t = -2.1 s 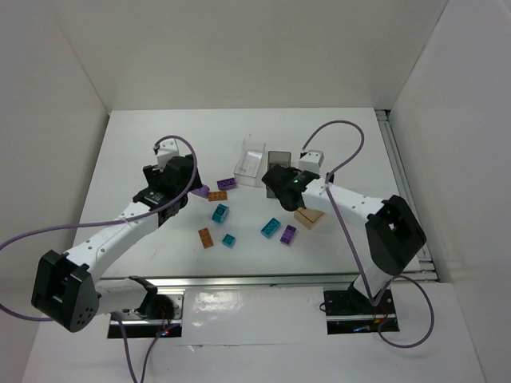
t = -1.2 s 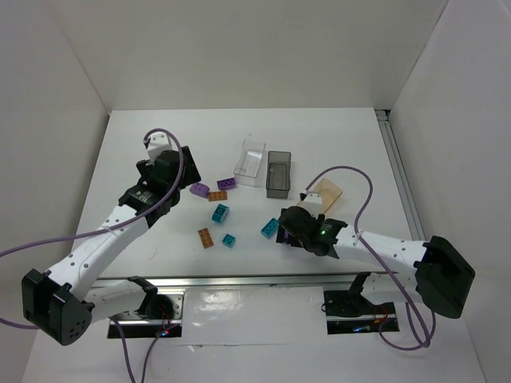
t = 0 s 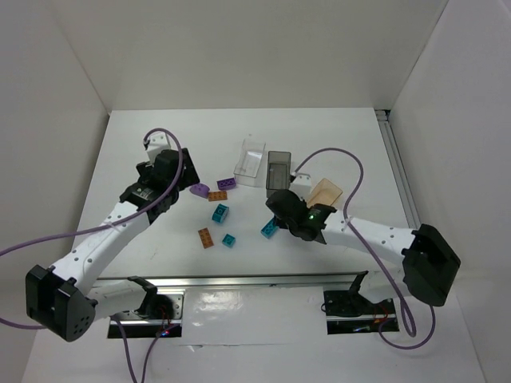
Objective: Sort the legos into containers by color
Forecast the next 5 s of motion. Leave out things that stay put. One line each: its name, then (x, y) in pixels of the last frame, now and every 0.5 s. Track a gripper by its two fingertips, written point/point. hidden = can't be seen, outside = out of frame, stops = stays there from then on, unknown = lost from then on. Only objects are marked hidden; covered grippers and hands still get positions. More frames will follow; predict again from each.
purple rectangular lego brick: (277, 219) hidden (279, 174) hidden (281, 172) (281, 172) (281, 172) (281, 172) hidden hidden (281, 172)
purple rectangular lego brick: (227, 184) (227, 184) (227, 184) (226, 185) (225, 187) hidden (215, 178) (215, 177) hidden hidden (280, 174)
robot's left gripper: (163, 180)/(189, 171) (159, 187)/(186, 177) (155, 188)/(182, 178) (146, 186)/(173, 174) (145, 186)/(172, 174) (144, 186)/(171, 173) (146, 185)/(173, 174) (146, 185)/(173, 173) (149, 187)/(176, 176) (165, 191)/(190, 183) (178, 194)/(203, 188)
robot's right gripper: (277, 215)/(288, 217) (279, 160)/(288, 162) (269, 163)/(285, 164) (221, 185)/(245, 184) (212, 189)/(235, 192) (199, 174)/(221, 179) (205, 170)/(226, 174) (213, 174)/(223, 175) (221, 173)/(231, 172) (265, 155)/(275, 157) (267, 158)/(290, 162)

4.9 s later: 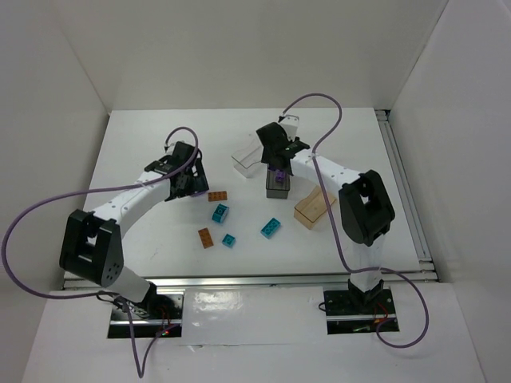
purple rounded lego brick: (196, 188) (196, 188) (199, 195) (199, 198) (199, 198) (205, 191) (268, 164) hidden (278, 166) stops
long teal lego brick: (271, 227) (271, 227) (271, 227) (271, 227) (271, 227) (271, 227) (271, 227) (271, 227) (271, 227) (260, 227) hidden
robot's left gripper: (176, 196)/(201, 189) (186, 179)/(210, 177) (195, 190)/(217, 189) (193, 195)/(213, 194) (191, 194)/(206, 193) (198, 191)/(206, 190) (266, 152)/(273, 153) (273, 168)/(289, 170) (221, 149)/(244, 147) (199, 163)/(222, 159) (194, 166)/(217, 162)
robot's right gripper: (271, 157)/(287, 160) (270, 158)/(294, 162) (273, 162)/(299, 165) (268, 166)/(294, 169) (265, 170)/(291, 172) (271, 172)/(297, 174) (311, 163)/(338, 173) (309, 186)/(336, 194) (261, 227)/(287, 229) (247, 222)/(266, 225) (262, 215)/(272, 216)

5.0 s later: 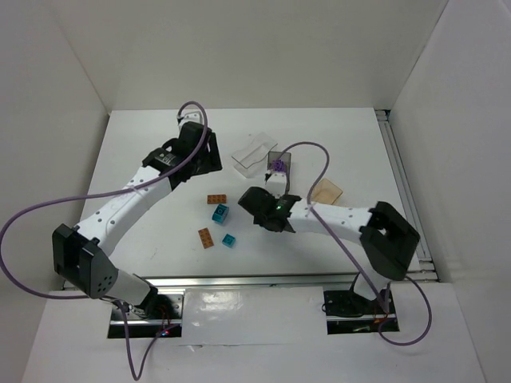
chunky teal lego brick: (220, 213) (220, 213) (220, 215) (250, 197) (315, 194) (311, 209) stops
small square teal lego brick: (228, 240) (228, 240) (228, 240) (228, 240) (228, 240) (228, 240) (228, 240) (241, 236) (254, 231) hidden (328, 196)
robot's left gripper: (194, 166)/(217, 162) (199, 200)/(225, 200) (206, 213)/(229, 215) (232, 204)/(240, 205) (310, 187)/(318, 190) (295, 196)/(312, 202) (220, 234)/(244, 242) (221, 235)/(239, 241) (245, 230)/(250, 232) (304, 197)/(310, 198) (296, 192)/(317, 198)
robot's right gripper: (262, 215)/(272, 216) (312, 197)/(322, 201) (310, 195)/(335, 203) (327, 180)/(353, 192) (350, 181)/(376, 197) (353, 181)/(379, 197) (337, 181)/(363, 194) (335, 183)/(360, 196) (335, 184)/(361, 197) (349, 182)/(375, 197) (354, 185)/(380, 201)

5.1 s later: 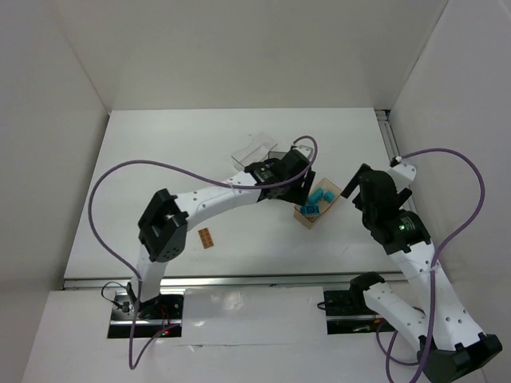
orange lego plate: (206, 238) (206, 238) (206, 238) (212, 229) (231, 200) (256, 160) (262, 155) stops
orange lego plate: hidden hidden (216, 199) (216, 199) (216, 199) (216, 199) (216, 199) hidden (217, 197) (233, 173) (249, 160)
robot's left gripper: (284, 193)/(304, 199) (188, 229)/(214, 226) (194, 238)/(213, 232) (205, 236)/(211, 234) (225, 169)/(230, 167) (234, 153)/(252, 149) (205, 194)/(225, 193) (201, 204)/(225, 201) (207, 199)/(223, 197) (226, 157)/(242, 154) (231, 157)/(254, 154)
robot's right gripper: (353, 185)/(379, 201) (333, 185)/(360, 196) (328, 184)/(354, 195) stops

